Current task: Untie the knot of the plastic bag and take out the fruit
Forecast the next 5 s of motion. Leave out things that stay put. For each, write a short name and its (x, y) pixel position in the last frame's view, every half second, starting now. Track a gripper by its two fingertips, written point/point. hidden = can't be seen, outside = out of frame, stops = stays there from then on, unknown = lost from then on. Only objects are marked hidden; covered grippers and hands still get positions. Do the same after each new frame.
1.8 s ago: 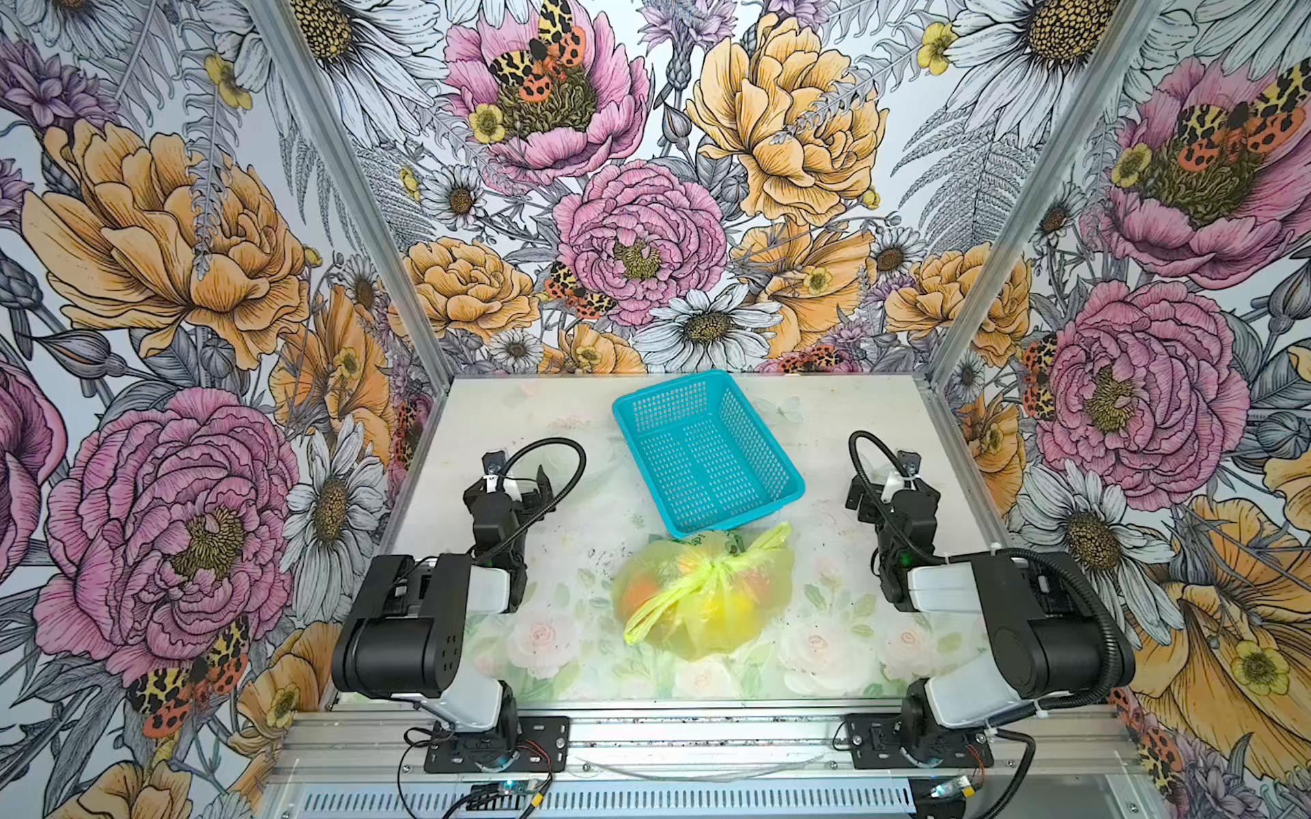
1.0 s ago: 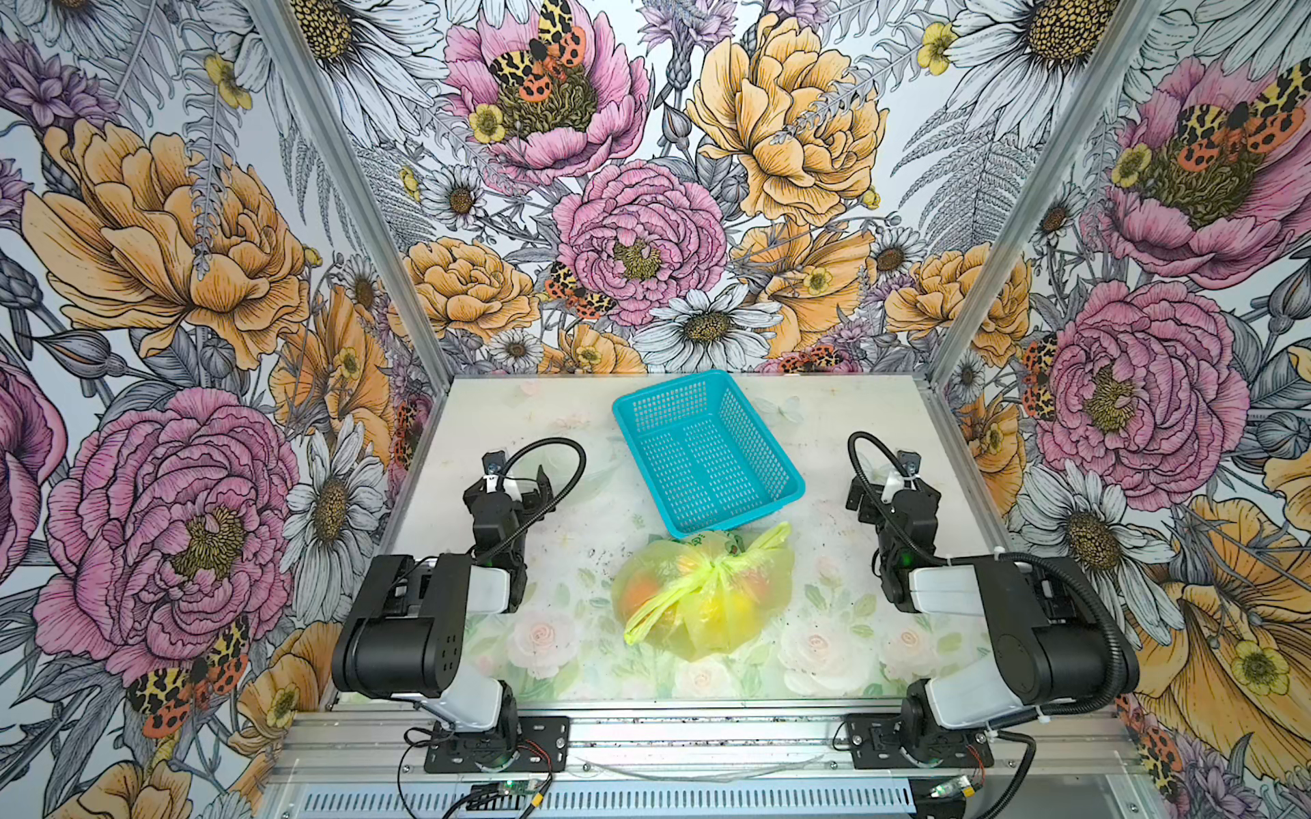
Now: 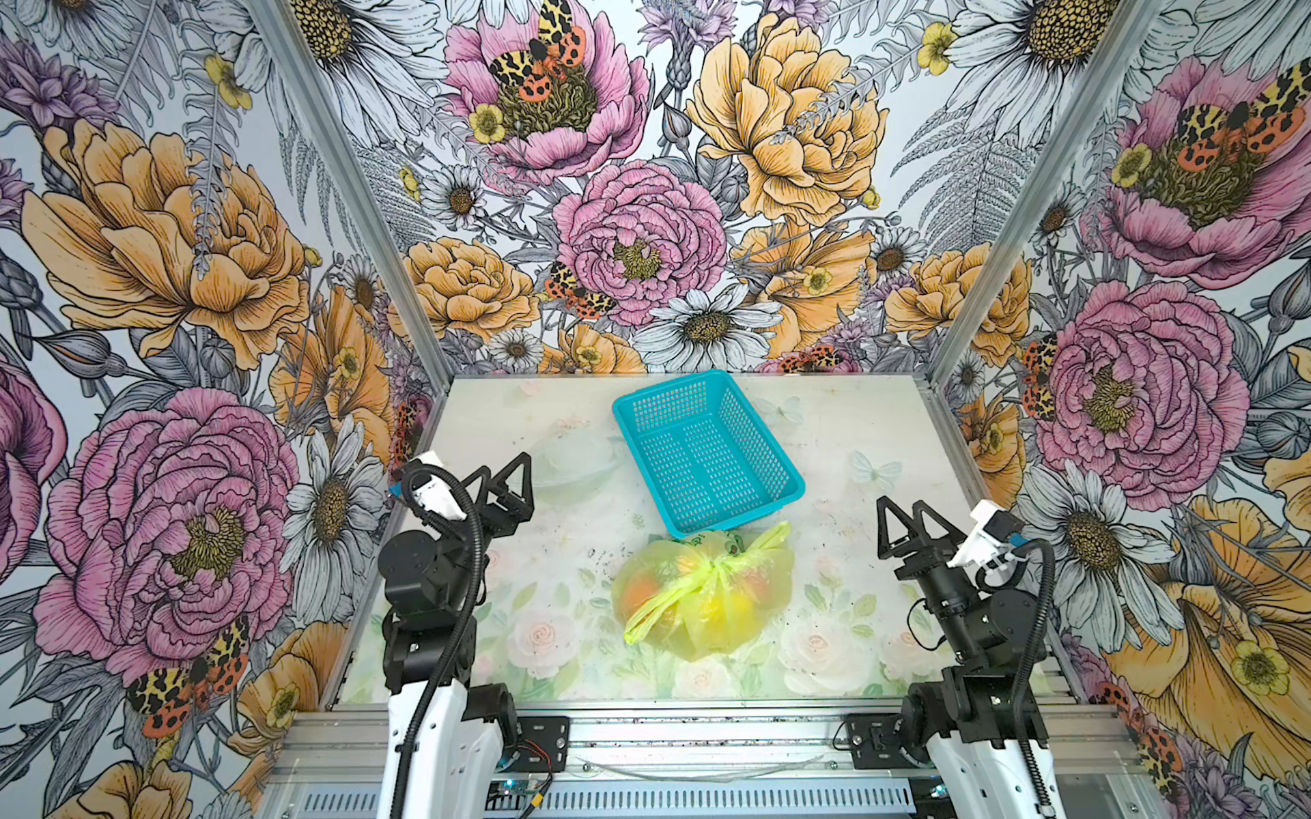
yellow-green plastic bag: (703, 592) (703, 592) (703, 592) (703, 592) (703, 592) (703, 592) (703, 590) (699, 585) (691, 580) (684, 573) (681, 567)
robot's left gripper: (490, 468)/(527, 456) (515, 499)/(547, 490) (612, 522)/(655, 534) (617, 522)/(663, 536) (622, 528)/(668, 542) (639, 556)/(686, 576) (661, 563)/(661, 563) (642, 547)/(642, 547) (608, 537)/(608, 537) (589, 535)/(589, 535) (578, 534)/(579, 534)
robot's right gripper: (880, 498)/(913, 503) (840, 502)/(870, 500) (731, 550)/(771, 524) (707, 579)/(743, 543) (706, 587)/(739, 554) (732, 590)/(757, 571) (740, 574)/(741, 574) (751, 573)/(752, 572) (763, 565)/(764, 565) (771, 558)/(772, 557) (776, 554)/(777, 554)

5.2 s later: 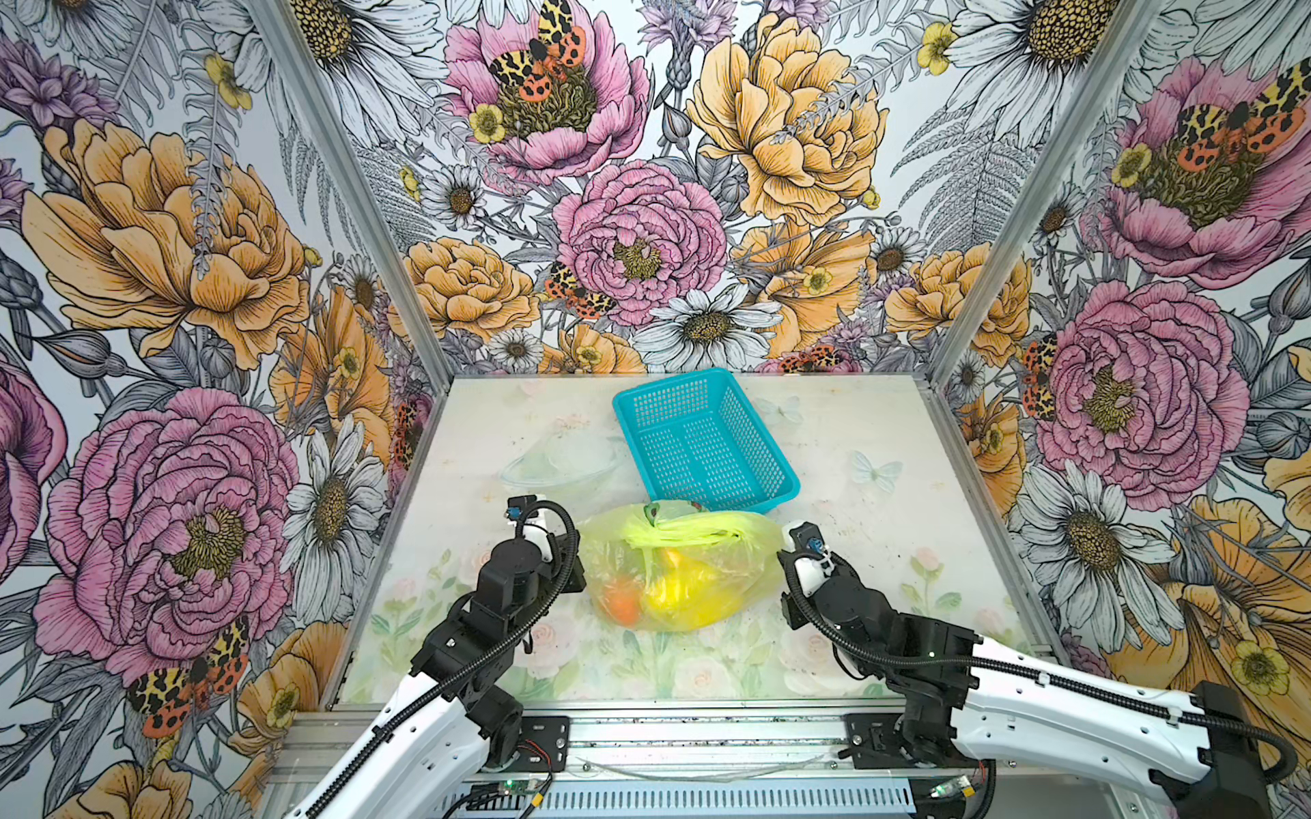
yellow-green plastic bag: (680, 565) (678, 562) (673, 563) (659, 580) (641, 600) (639, 602) (639, 602) (660, 595) (687, 587) (705, 584) (721, 579)
long yellow fruit: (709, 608) (707, 601) (702, 602) (686, 612) (661, 627) (658, 627) (658, 627) (687, 622) (724, 617) (746, 615) (764, 610)
robot's left gripper: (576, 535)/(577, 535) (563, 535)/(564, 535) (558, 535)/(558, 535) (555, 535)/(555, 535) (555, 533)/(555, 533) (555, 532)/(555, 532) (555, 532)/(556, 532) (542, 535)/(569, 527) (532, 536)/(577, 528) (608, 549)/(649, 578) (658, 564)/(698, 613)
robot's right gripper: (780, 554)/(781, 553) (797, 548)/(798, 547) (786, 551)/(787, 551) (785, 554)/(806, 545) (691, 618)/(725, 576) (644, 646)/(676, 594) (648, 662)/(679, 603) (707, 566)/(708, 565) (764, 540)/(765, 539) (771, 536)/(772, 536) (798, 526)/(799, 526)

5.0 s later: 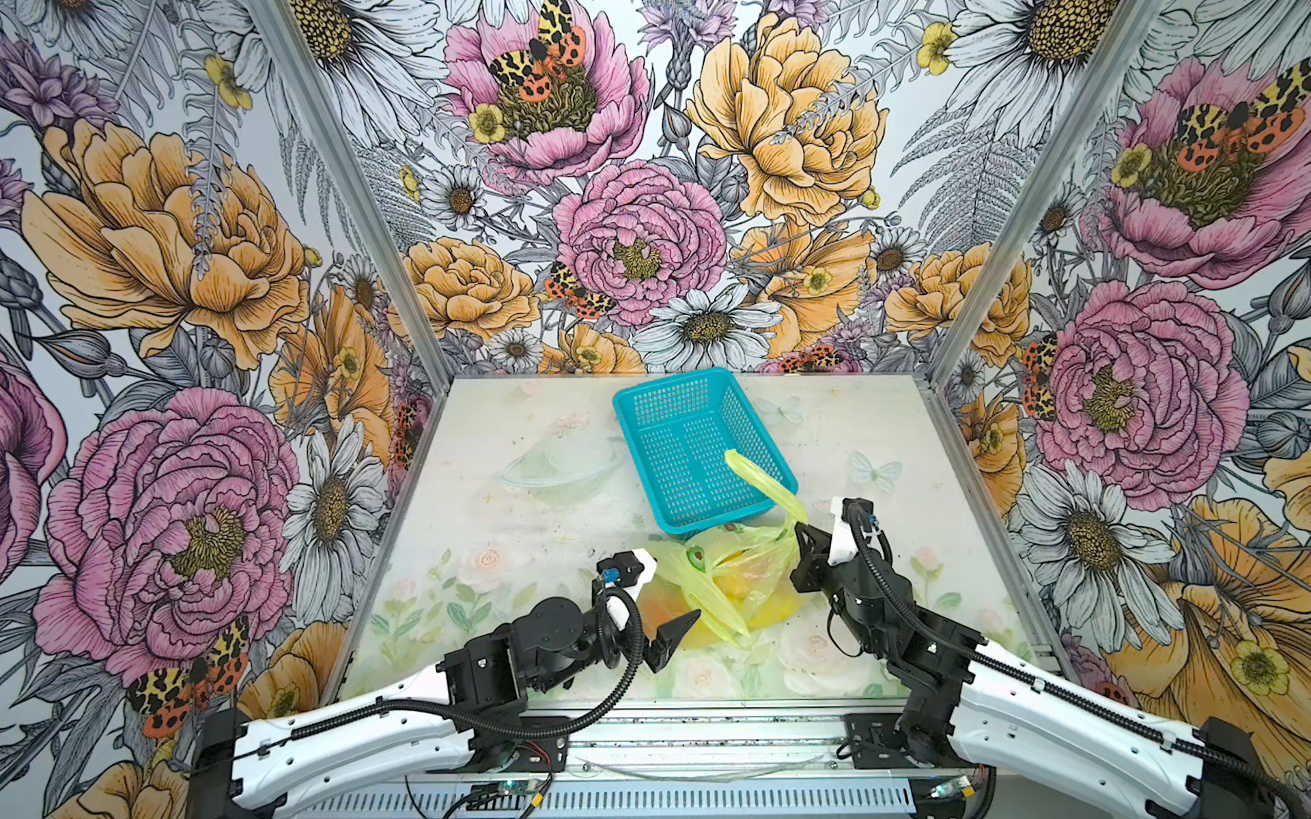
yellow-green plastic bag: (721, 579) (721, 577) (721, 574) (702, 560) (678, 543) (582, 508) (565, 504) (567, 526) stops
teal plastic basket: (705, 448) (705, 448) (705, 448) (704, 448) (703, 448) (676, 432) (666, 428) (662, 432) (670, 434) (721, 448) (756, 467)
long yellow fruit: (764, 610) (769, 607) (773, 605) (747, 605) (713, 606) (629, 561) (598, 557) (586, 567) stops
robot's left gripper: (658, 564)/(698, 613) (684, 578)/(722, 633) (698, 557)/(745, 605) (685, 495)/(687, 496) (596, 452)/(598, 452) (503, 401)/(504, 401) (498, 424)/(499, 423) (498, 453)/(498, 453) (504, 453)/(504, 453) (508, 454)/(509, 454) (515, 454)/(516, 454)
robot's right gripper: (798, 526)/(799, 526) (804, 524)/(805, 524) (799, 527)/(800, 527) (785, 531)/(785, 531) (730, 520)/(731, 519) (636, 452)/(637, 451) (594, 437)/(610, 432) (690, 433)/(730, 432) (718, 448)/(746, 452) (785, 459)/(791, 461) (812, 475)/(844, 482)

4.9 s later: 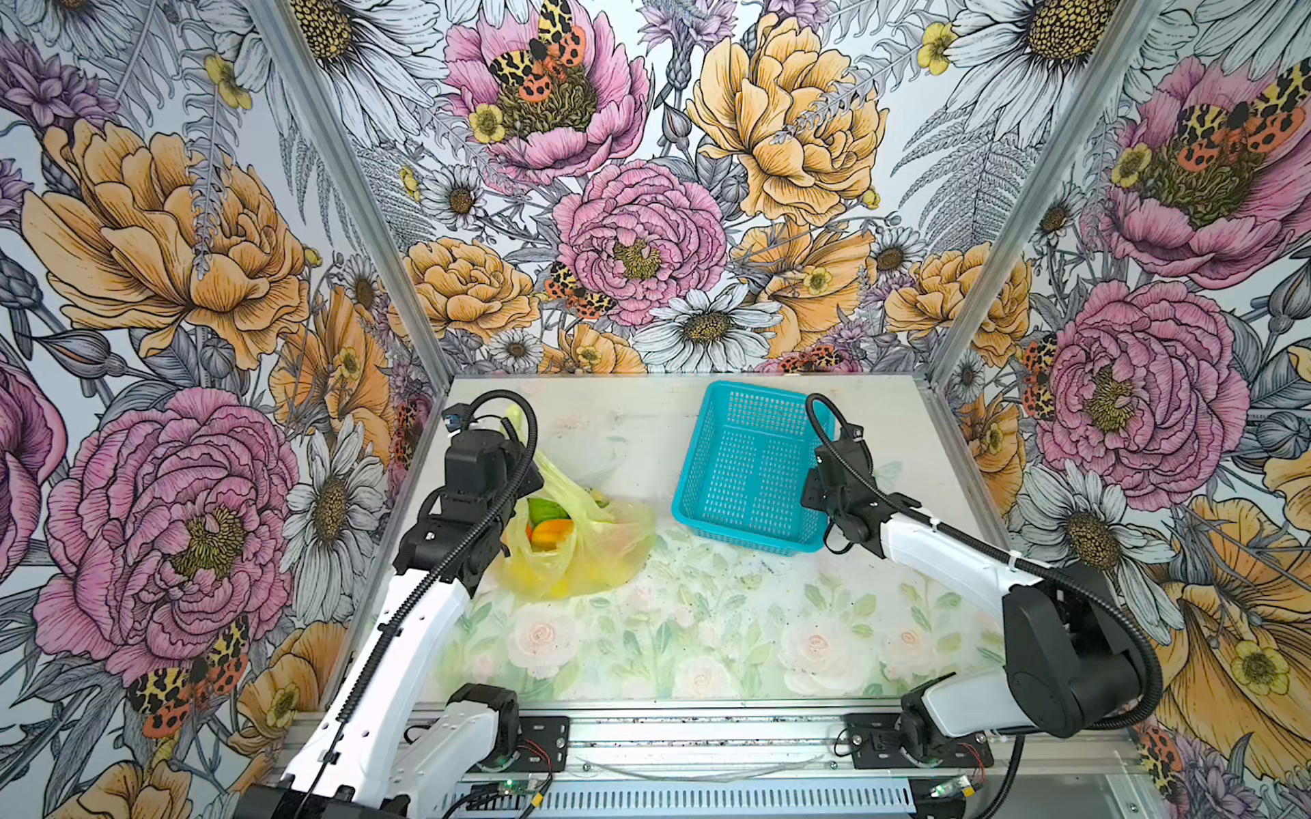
yellow-green plastic bag: (569, 528) (569, 528) (569, 528) (574, 534) (584, 534) (591, 536) (599, 540) (605, 543) (608, 547) (608, 549) (605, 532)
long yellow fruit: (586, 567) (586, 567) (586, 567) (594, 571) (602, 573) (611, 575) (622, 579) (631, 581) (637, 583) (639, 582) (623, 567)
robot's left gripper: (514, 454)/(514, 454) (516, 455)/(516, 455) (524, 458)/(525, 458) (504, 474)/(508, 472) (448, 420)/(499, 401) (523, 342)/(573, 347) (619, 441)/(643, 486) (638, 486)/(651, 525) (631, 491)/(641, 520) (627, 489)/(627, 490) (613, 400)/(613, 401)
robot's right gripper: (815, 478)/(831, 482) (706, 480)/(753, 466) (563, 506)/(606, 477) (635, 492)/(637, 491) (660, 510)/(660, 509) (664, 514)/(665, 513) (687, 513)/(688, 513) (695, 517)/(696, 516) (701, 515)/(701, 514) (697, 518)/(707, 514) (686, 526)/(726, 508)

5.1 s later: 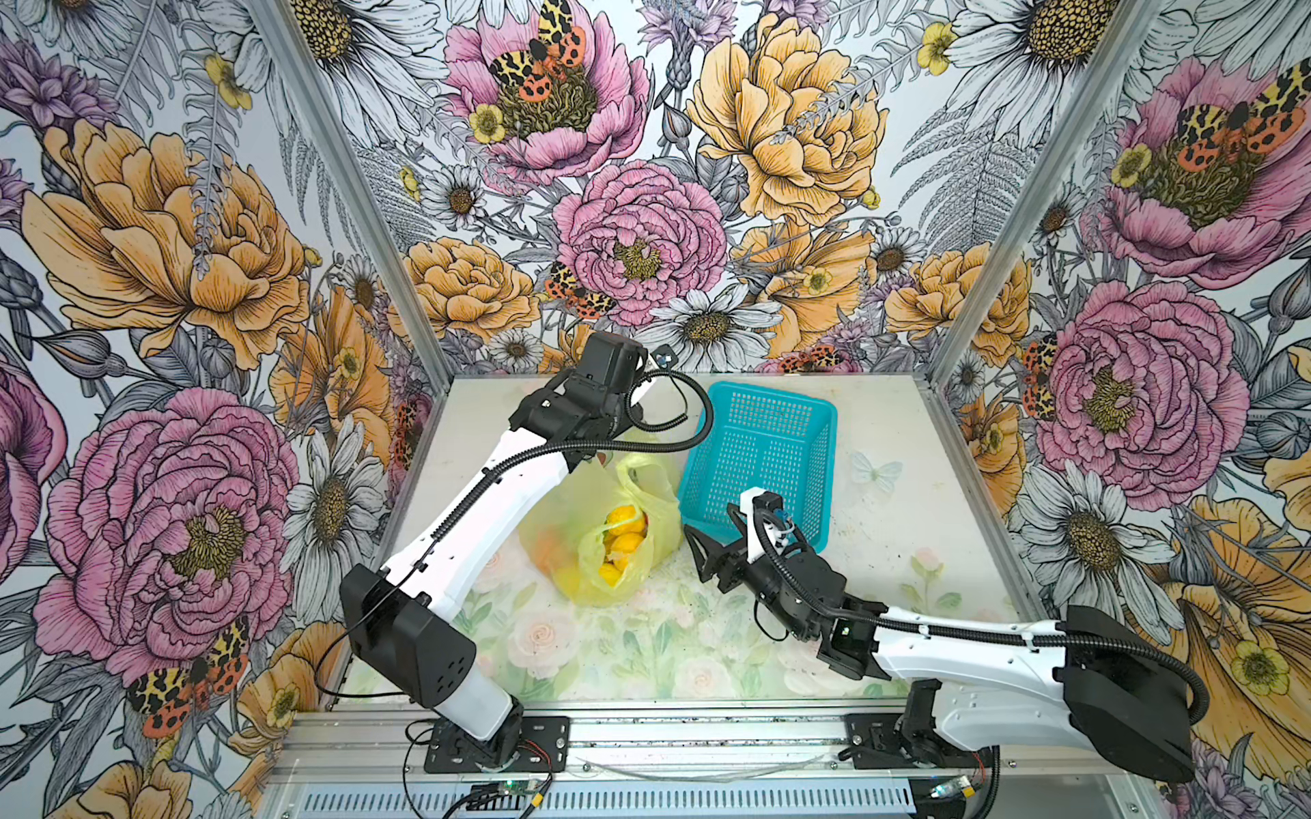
yellow-green plastic bag: (604, 528) (616, 516) (615, 520) (615, 515) (618, 500) (625, 488) (623, 463) (615, 477) (610, 501) stops
long yellow fruit: (619, 563) (612, 537) hidden hidden (629, 530) (619, 522) (601, 488) (594, 487) hidden (602, 547) (600, 547)
robot's left gripper: (609, 387)/(610, 387) (638, 436)/(639, 437) (646, 465)/(646, 466) (627, 460)/(632, 464) (586, 454)/(619, 476) (590, 423)/(591, 423) (590, 338)/(590, 338) (600, 420)/(600, 420) (600, 482)/(600, 483) (601, 489)/(601, 489) (576, 471)/(577, 471)
robot's right gripper: (687, 526)/(727, 508) (686, 528)/(730, 506) (697, 523)/(750, 501) (706, 492)/(714, 489) (725, 503)/(726, 503) (724, 507)/(725, 506) (691, 488)/(717, 478) (678, 507)/(725, 486) (714, 510)/(718, 508) (725, 517)/(765, 495) (628, 589)/(641, 570)

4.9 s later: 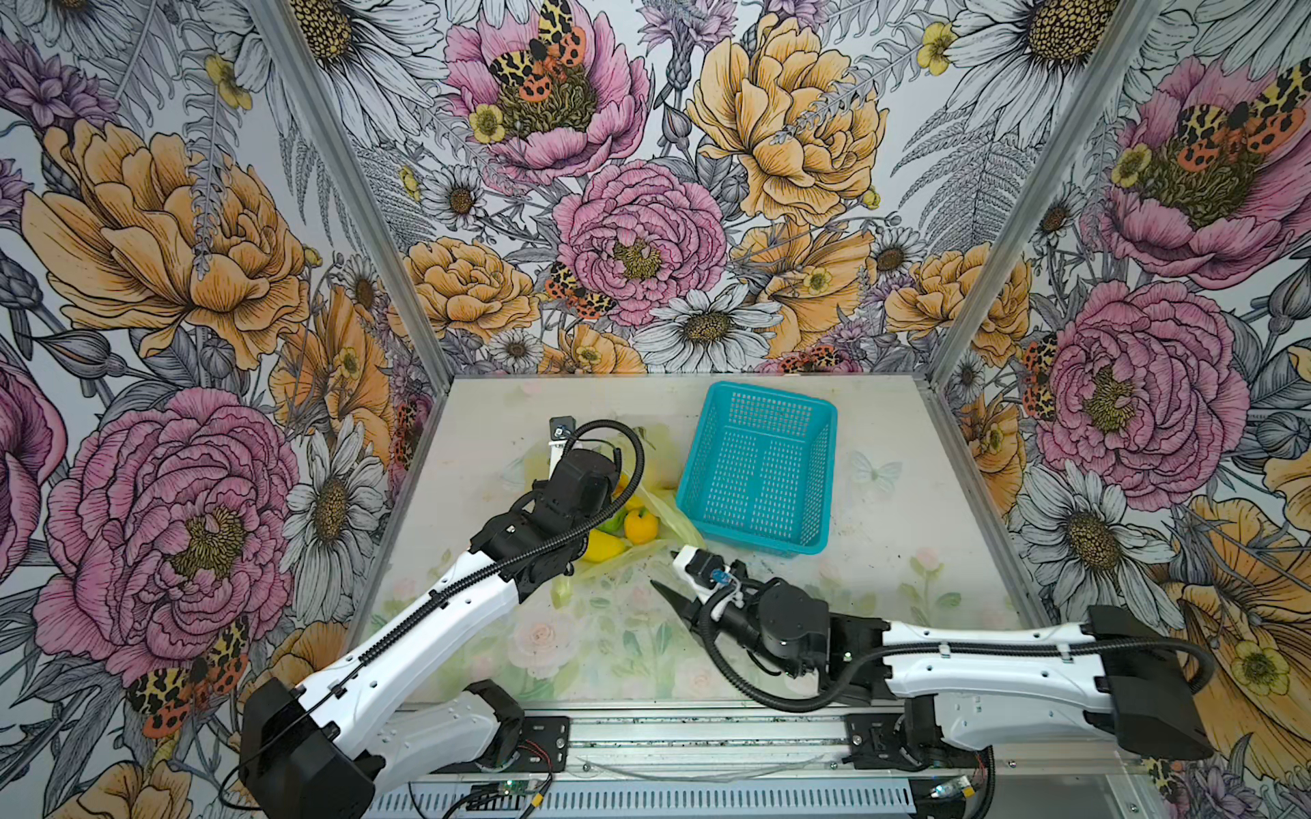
long yellow fruit: (600, 547) (600, 547) (598, 553) (601, 558) (602, 562) (602, 565) (605, 569) (618, 565) (665, 547) (712, 528) (771, 491)
robot's right gripper: (653, 580)/(671, 555) (606, 581)/(619, 566) (606, 544)/(620, 532) (595, 560)/(610, 539) (585, 563)/(602, 538) (581, 578)/(602, 542) (588, 588)/(606, 554) (604, 578)/(616, 558) (611, 563)/(623, 545) (670, 555)/(685, 536) (772, 492)/(791, 486)

